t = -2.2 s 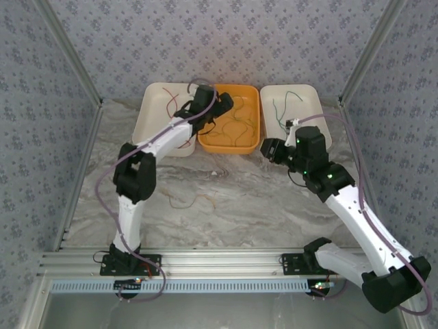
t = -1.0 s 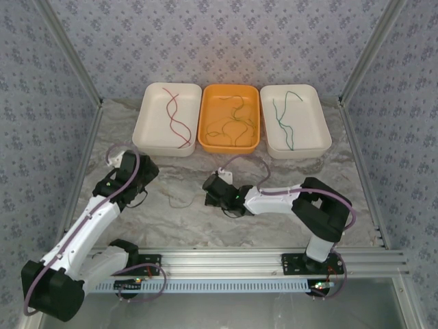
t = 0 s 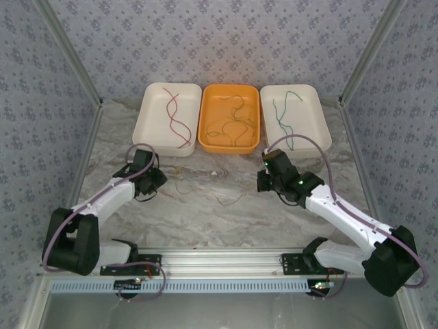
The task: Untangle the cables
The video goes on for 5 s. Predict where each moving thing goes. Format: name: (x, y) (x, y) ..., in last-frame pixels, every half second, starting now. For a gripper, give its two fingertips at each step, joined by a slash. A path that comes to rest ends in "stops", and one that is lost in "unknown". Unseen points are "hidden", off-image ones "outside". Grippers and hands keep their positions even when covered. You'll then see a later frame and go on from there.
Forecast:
thin yellow cable: (212, 195) (212, 195) (212, 195) (212, 195) (211, 181) (213, 170) (226, 169) (312, 135) (375, 112) (319, 124) (262, 137)
robot's left gripper: (156, 184)/(162, 179) (169, 178)/(173, 173) (172, 174)/(176, 169) (176, 174)/(177, 173) (171, 167)/(171, 167) (143, 153)/(143, 153) (145, 163)/(145, 162) (148, 182)/(148, 181) (162, 188)/(163, 188) (166, 177)/(173, 174) (165, 175)/(177, 172)
robot's right gripper: (262, 176)/(262, 176) (261, 179)/(262, 179) (261, 181)/(262, 180) (260, 180)/(261, 180) (262, 179)/(263, 179) (286, 168)/(287, 168) (312, 151)/(313, 151) (377, 97)/(377, 98) (399, 53)/(400, 54) (334, 26)/(334, 26) (258, 72)/(259, 72)

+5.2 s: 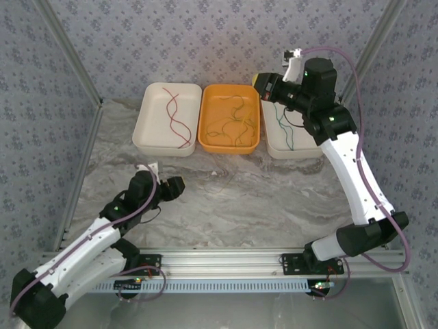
thin yellow cable: (240, 142) (239, 151) (244, 152) (245, 151) (273, 143) (273, 127) (251, 108) (235, 92) (225, 102) (221, 113) (220, 115)
robot's left gripper: (169, 183)/(181, 180) (178, 188)/(193, 179) (202, 171)/(214, 163) (208, 173)/(213, 170) (184, 170)/(184, 170) (165, 187)/(166, 187) (185, 179)/(185, 179) (203, 128)/(203, 128) (214, 123)/(214, 122) (215, 134)/(218, 131) (202, 132)/(219, 118)
robot's right gripper: (254, 79)/(254, 79) (254, 87)/(255, 87) (261, 97)/(261, 97) (262, 105)/(263, 105) (302, 107)/(303, 107) (318, 78)/(318, 78) (278, 50)/(279, 50) (254, 20)/(254, 20) (240, 57)/(240, 57) (235, 78)/(236, 78) (242, 90)/(252, 95)

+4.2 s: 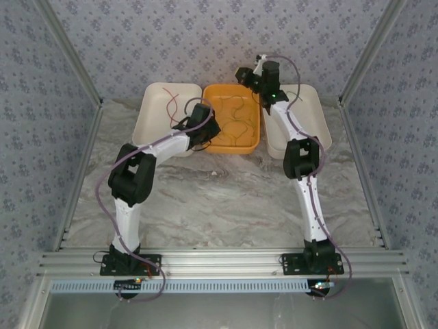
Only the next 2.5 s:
robot's left gripper: (215, 129)/(215, 129) (211, 135)/(221, 128) (192, 136)/(210, 121) (141, 150)/(160, 135) (108, 162)/(133, 153) (114, 165)/(137, 159)
robot's right gripper: (236, 71)/(236, 71) (234, 81)/(240, 86) (252, 83)/(263, 90) (282, 112)/(307, 119) (299, 152)/(325, 158) (301, 156)/(325, 161)

